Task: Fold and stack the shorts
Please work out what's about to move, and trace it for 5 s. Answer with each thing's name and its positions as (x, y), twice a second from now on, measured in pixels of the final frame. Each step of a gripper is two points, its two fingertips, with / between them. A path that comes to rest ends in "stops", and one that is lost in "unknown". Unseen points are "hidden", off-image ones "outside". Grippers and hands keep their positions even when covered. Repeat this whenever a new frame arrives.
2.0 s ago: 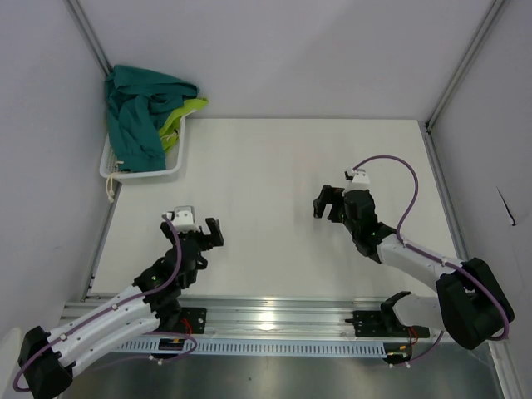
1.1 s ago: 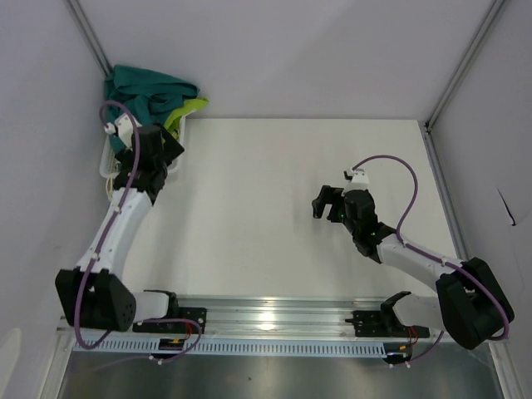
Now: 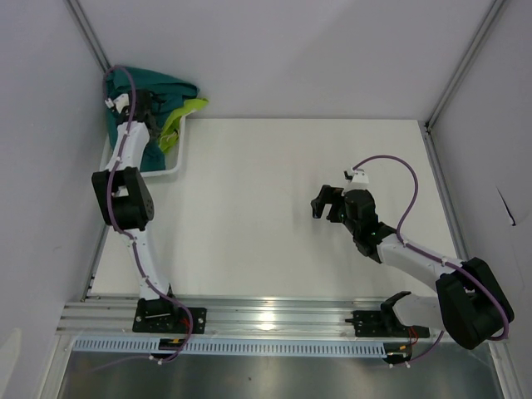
teal shorts: (142, 113) (147, 111) (173, 111) (197, 171) (210, 215) (212, 216) (209, 218) (211, 222) (222, 231) (233, 241) (252, 259)
robot's left gripper: (148, 143)/(151, 140) (141, 111)/(141, 111) (127, 35)/(127, 35) (158, 110)/(158, 110) (207, 167)/(207, 167) (208, 177)/(208, 177) (202, 182)/(202, 182) (202, 184)/(202, 184) (203, 184)/(203, 184) (201, 189)/(219, 177) (236, 189)/(258, 190)
robot's right gripper: (312, 202)/(337, 203) (312, 202)/(337, 203) (312, 201)/(337, 203) (314, 199)/(338, 200) (308, 203)/(331, 201) (272, 233)/(289, 218) (236, 218)/(254, 195) (227, 222)/(243, 199) (230, 209)/(230, 209) (259, 271)/(259, 271) (267, 306)/(267, 306)

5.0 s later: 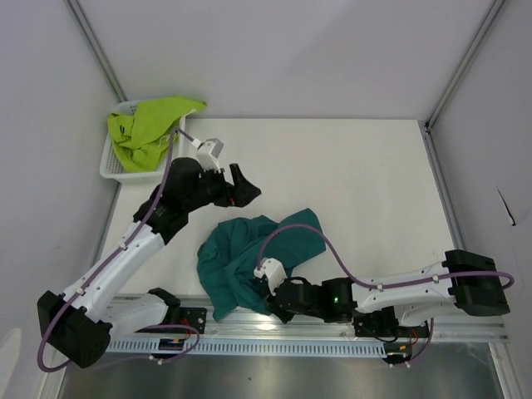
teal shorts: (253, 259) (254, 259) (255, 259) (249, 250) (241, 236) (248, 243) (265, 233) (292, 211) (297, 199) stops
robot's left gripper: (238, 189)/(260, 191) (268, 214)/(288, 223) (284, 236)/(285, 236) (240, 184)/(240, 184) (194, 187)/(194, 187) (172, 186)/(176, 183) (180, 211)/(201, 197) (197, 232)/(212, 216) (211, 207)/(223, 189) (226, 188)/(238, 172) (230, 178)/(241, 164)
robot's right gripper: (267, 306)/(267, 306) (269, 300)/(269, 300) (275, 298)/(275, 298) (281, 288)/(281, 288) (287, 280)/(287, 280) (301, 284)/(301, 284) (334, 251)/(334, 251) (360, 224)/(360, 224) (353, 223)/(353, 223) stops

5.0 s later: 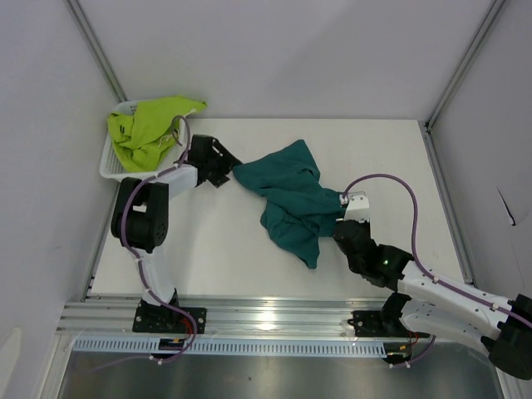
teal shorts: (297, 199) (297, 199) (297, 199) (289, 196) (282, 194) (254, 181) (252, 187) (253, 189) (248, 145) (248, 207) (274, 237)
robot's left gripper: (230, 178)/(241, 163) (232, 177)/(243, 164) (236, 174)/(242, 168) (239, 170)/(239, 170) (217, 128)/(217, 128) (151, 103)/(151, 103) (63, 145)/(63, 145) (136, 85)/(136, 85) (71, 120)/(71, 120) (71, 91)/(71, 91) (191, 172)/(191, 172)
robot's right gripper: (350, 224)/(350, 224) (351, 223)/(351, 223) (352, 222)/(352, 222) (352, 223)/(352, 223) (350, 208)/(350, 208) (328, 156)/(328, 156) (392, 157)/(392, 157) (333, 104)/(333, 104) (385, 133)/(385, 133) (369, 110)/(369, 110) (354, 180)/(354, 180)

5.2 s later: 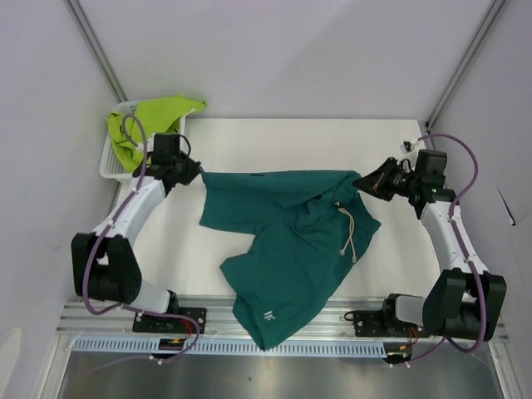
teal shorts: (286, 241) (288, 216) (292, 199) (292, 199) (292, 199) (293, 198) (290, 199) (284, 202) (286, 203) (292, 202) (292, 201)
robot's left gripper: (199, 170)/(199, 170) (208, 141)/(208, 141) (199, 153)/(217, 134) (210, 167)/(232, 150) (213, 178)/(236, 164) stops
robot's right gripper: (355, 183)/(355, 183) (352, 141)/(352, 141) (349, 131)/(371, 141) (337, 170)/(362, 170) (338, 168)/(362, 164) (338, 166)/(360, 162) (344, 172)/(347, 171) (343, 176)/(343, 176) (353, 167)/(353, 167) (365, 170)/(365, 170) (356, 174)/(379, 177)

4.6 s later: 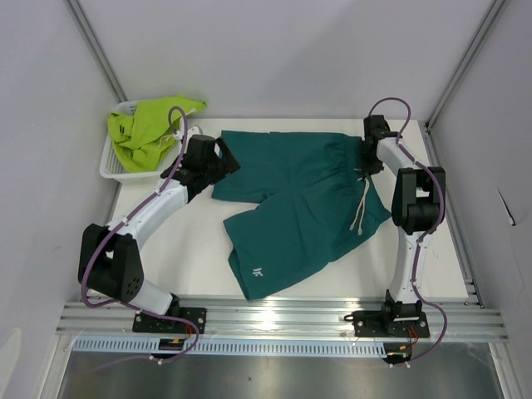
teal shorts: (295, 201) (291, 201) (287, 202) (266, 212) (253, 219) (254, 219) (254, 219) (254, 219) (254, 219) (256, 219) (260, 220)
robot's left gripper: (213, 177)/(237, 164) (213, 177)/(237, 164) (213, 177)/(237, 164) (223, 174)/(247, 163) (277, 189)/(301, 186) (288, 198)/(307, 196) (304, 197)/(314, 196) (311, 202)/(321, 201) (319, 205)/(326, 205) (324, 206)/(330, 206) (331, 209)/(337, 209)
robot's right gripper: (365, 174)/(369, 174) (355, 174)/(372, 177) (356, 176)/(356, 176) (343, 190)/(343, 190) (335, 207)/(335, 207) (333, 205)/(341, 209) (343, 203)/(343, 203) (340, 204)/(340, 204) stops

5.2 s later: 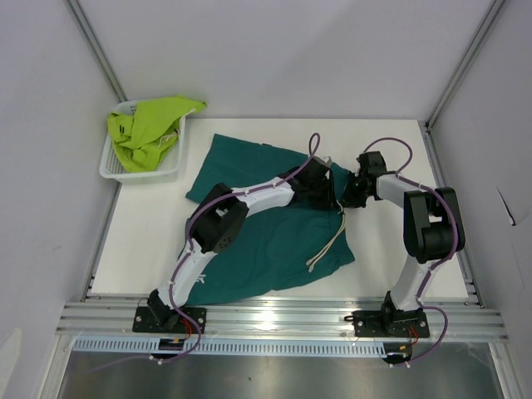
teal shorts: (262, 220) (264, 220) (264, 220) (265, 220) (267, 222) (268, 224) (267, 225) (268, 224) (285, 213) (290, 209) (291, 209)
robot's left gripper: (332, 209)/(338, 209) (334, 210)/(340, 209) (334, 210)/(340, 209) (333, 209)/(340, 209) (329, 219)/(336, 221) (315, 238)/(330, 244) (292, 266)/(316, 280) (258, 283)/(283, 297) (229, 261)/(255, 264) (216, 254)/(242, 251) (219, 247)/(243, 241)
robot's right gripper: (338, 205)/(339, 205) (347, 203)/(354, 207) (347, 190)/(347, 190) (340, 187)/(340, 187) (342, 182)/(342, 182) (342, 181)/(342, 181) (342, 180)/(342, 180) (343, 177)/(343, 177) (362, 160)/(362, 160) (371, 145)/(382, 156) (329, 196)/(338, 202)

